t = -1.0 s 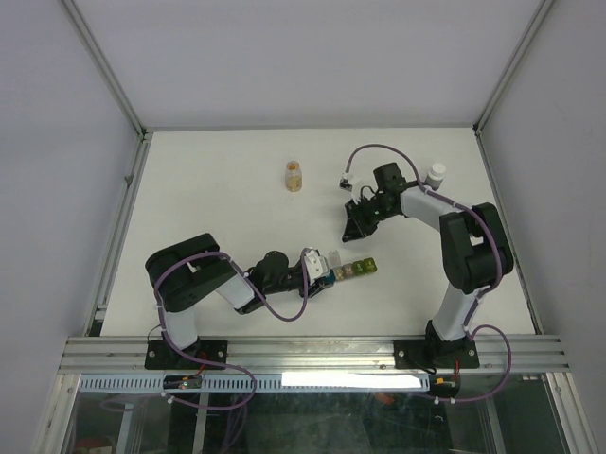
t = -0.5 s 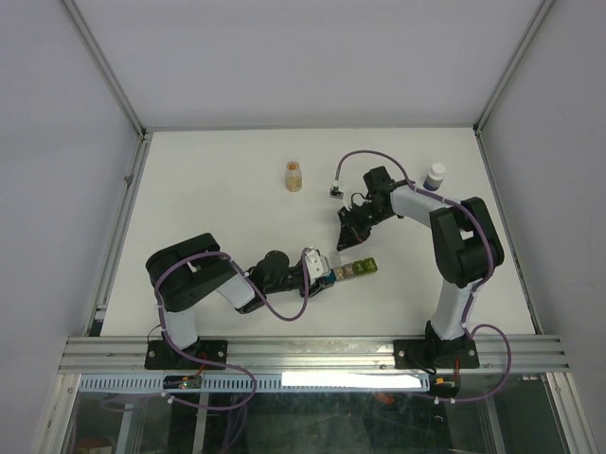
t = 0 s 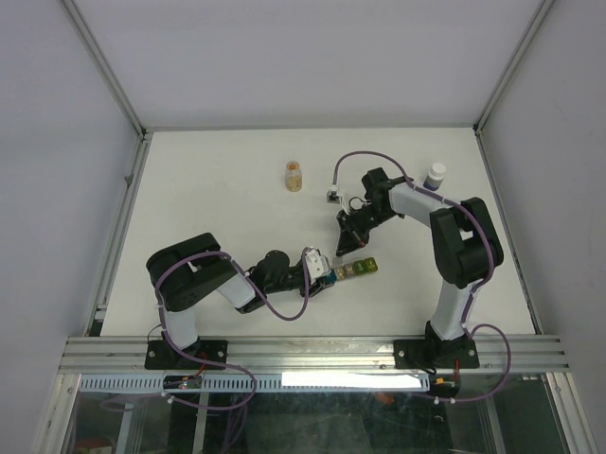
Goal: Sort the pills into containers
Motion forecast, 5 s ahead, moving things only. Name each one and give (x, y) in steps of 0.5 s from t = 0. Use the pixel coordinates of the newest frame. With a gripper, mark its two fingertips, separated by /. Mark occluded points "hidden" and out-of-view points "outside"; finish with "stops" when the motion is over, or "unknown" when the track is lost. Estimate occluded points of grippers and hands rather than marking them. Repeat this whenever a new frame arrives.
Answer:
robot's left gripper: (330, 270)/(334, 283) (330, 271)/(334, 284) (331, 271)/(334, 284) (331, 271)/(335, 284) (331, 270)/(336, 286) (328, 243)/(343, 272) (297, 181)/(317, 207) (278, 166)/(300, 192) (276, 172)/(297, 199) stops
robot's right gripper: (337, 255)/(337, 255) (339, 271)/(339, 271) (341, 267)/(341, 266) (339, 274)/(339, 274) (342, 265)/(342, 264) (366, 235)/(369, 226) (394, 188)/(424, 158) (412, 181)/(452, 154) (420, 183)/(461, 161) stops

